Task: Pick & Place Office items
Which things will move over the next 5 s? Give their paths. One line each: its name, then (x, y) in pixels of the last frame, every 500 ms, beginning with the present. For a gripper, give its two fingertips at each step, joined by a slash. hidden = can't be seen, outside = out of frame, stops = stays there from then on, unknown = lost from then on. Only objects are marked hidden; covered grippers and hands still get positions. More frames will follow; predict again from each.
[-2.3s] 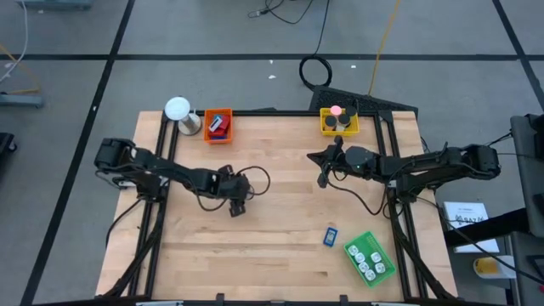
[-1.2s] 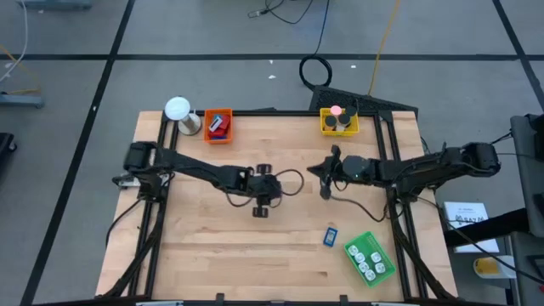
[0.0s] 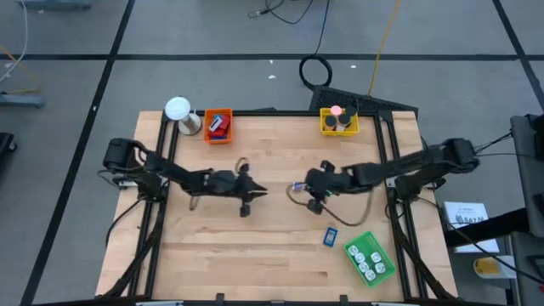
small purple and white bottle: (298, 187) hidden hidden hidden hidden (295, 189) (293, 191) (291, 192) (289, 193) (284, 193) (282, 193)
robot's left gripper: (269, 190)/(269, 194) (255, 188)/(255, 188) stops
robot's right gripper: (305, 189)/(305, 188) (291, 186)/(294, 176) (294, 191)/(297, 180) (295, 189)/(296, 183) (289, 192)/(291, 186) (293, 191)/(294, 185) (290, 193)/(291, 186) (290, 196)/(291, 188) (289, 197)/(291, 187) (287, 197)/(291, 186) (284, 200)/(288, 189)

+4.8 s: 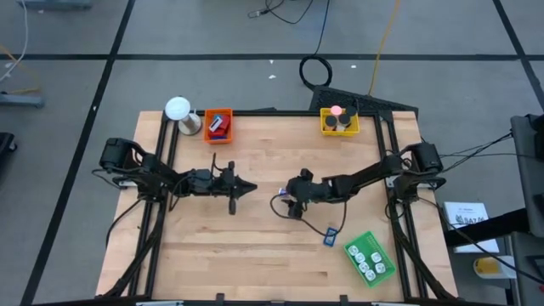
small purple and white bottle: (283, 193) (280, 194) (275, 195) (275, 193) (274, 195) (273, 196) (272, 196) (268, 196) (265, 193) hidden hidden
robot's left gripper: (257, 187)/(257, 188) (260, 184)/(260, 185) (259, 190)/(261, 196) (259, 191)/(261, 201) (259, 191)/(261, 201) (259, 191)/(261, 201) (260, 189)/(264, 196) (263, 190)/(265, 197) (265, 190)/(267, 197) (270, 193)/(272, 199) (269, 193)/(270, 198)
robot's right gripper: (282, 200)/(286, 188) (281, 197)/(283, 191) (279, 196)/(280, 191) (274, 200)/(274, 186) (274, 203)/(273, 192) (271, 202)/(270, 196) (265, 199)/(265, 191) (260, 197)/(261, 190) (259, 195)/(260, 187) (257, 198)/(258, 190) (263, 194)/(266, 183)

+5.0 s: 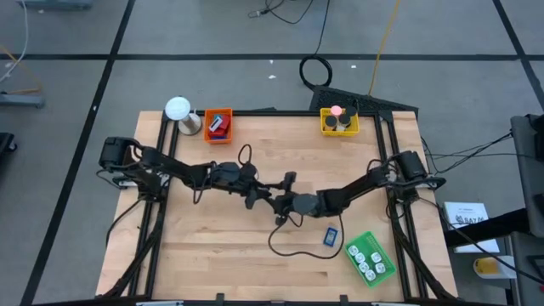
small purple and white bottle: hidden hidden hidden hidden (256, 195) (258, 194) (269, 192) (275, 190) (275, 190) hidden hidden
robot's left gripper: (269, 193)/(270, 198) (257, 190)/(259, 196) (259, 192)/(261, 199) (259, 191)/(261, 201) (244, 189)/(245, 197) (246, 197)/(246, 198) (268, 198)/(268, 198) (269, 193)/(269, 193) (255, 188)/(255, 188) stops
robot's right gripper: (263, 194)/(266, 183) (290, 195)/(292, 188) (294, 194)/(294, 193) (294, 194)/(294, 193) (293, 194)/(294, 193) (293, 194)/(293, 193) (293, 194)/(293, 193) (293, 193)/(294, 192) (286, 188)/(287, 187) (285, 193)/(288, 188) (273, 190)/(283, 180)

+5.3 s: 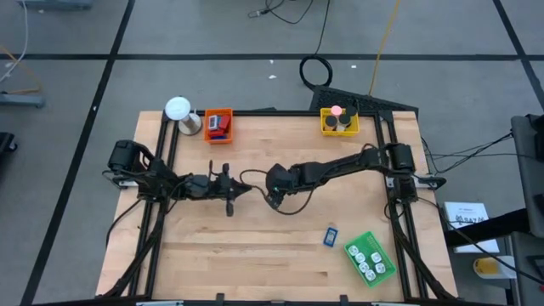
robot's right gripper: (271, 192)/(280, 182) (272, 195)/(278, 188) (287, 201)/(291, 195) (331, 225)/(336, 218) (353, 240)/(358, 234) (363, 251)/(370, 245) (365, 248)/(372, 242) (366, 250)/(373, 243) (367, 249)/(375, 241) (345, 233)/(346, 229) (332, 245)/(332, 245)

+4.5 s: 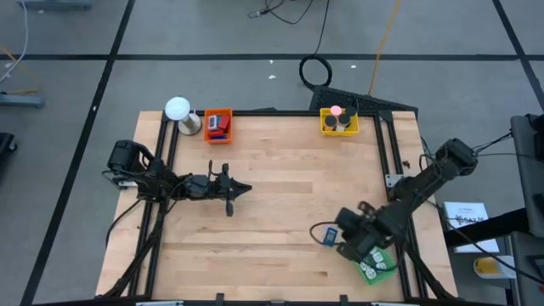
small blue box: (330, 237) hidden (330, 237) hidden hidden hidden hidden hidden hidden hidden (253, 182)
robot's left gripper: (252, 187)/(252, 188) (252, 187)/(252, 188) (252, 187)/(252, 188) (252, 187)/(252, 188) (252, 187)/(252, 188) (252, 187)/(252, 188) (243, 176)/(243, 176) (238, 172)/(238, 173) (237, 172)/(237, 173) (238, 175)/(239, 176) (251, 181)/(251, 183)
robot's right gripper: (345, 233)/(346, 229) (332, 245)/(332, 245) (335, 248)/(335, 248) (320, 227)/(320, 226) (331, 238)/(332, 224) (329, 239)/(329, 227) (326, 235)/(326, 228) (281, 197)/(283, 190) (252, 182)/(253, 175) (251, 186)/(252, 174) (274, 183)/(274, 182)

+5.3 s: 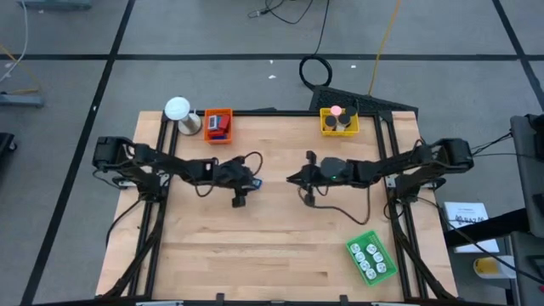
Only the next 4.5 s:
small blue box: (253, 182) (252, 183) hidden hidden hidden hidden (223, 123) stops
robot's left gripper: (256, 180)/(256, 188) (253, 176)/(253, 190) (251, 172)/(251, 179) (222, 126)/(227, 131) (218, 120)/(224, 122) (218, 118)/(228, 122) (231, 137)/(232, 139) (225, 153)/(225, 153) (219, 153)/(219, 153) (214, 154)/(214, 154)
robot's right gripper: (285, 180)/(285, 179) (287, 179)/(287, 179) (287, 180)/(287, 180) (287, 180)/(287, 180) (287, 180)/(287, 180) (287, 180)/(287, 180) (301, 173)/(301, 173) (333, 165)/(333, 165) (342, 161)/(342, 161) (342, 162)/(342, 162)

